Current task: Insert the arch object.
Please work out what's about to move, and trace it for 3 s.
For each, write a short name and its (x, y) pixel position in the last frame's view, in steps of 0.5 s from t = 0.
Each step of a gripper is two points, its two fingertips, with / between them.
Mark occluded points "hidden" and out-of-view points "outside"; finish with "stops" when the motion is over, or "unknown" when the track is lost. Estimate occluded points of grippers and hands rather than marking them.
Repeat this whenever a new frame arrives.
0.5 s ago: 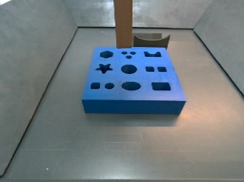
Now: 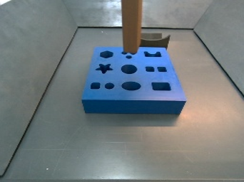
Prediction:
brown arch peg: (132, 22) (142, 18) (149, 17) (152, 19) (155, 21) (158, 27) (157, 37)
robot gripper: outside outside outside outside (162, 5)/(160, 1) (161, 14)/(159, 10) (159, 28)/(158, 22)

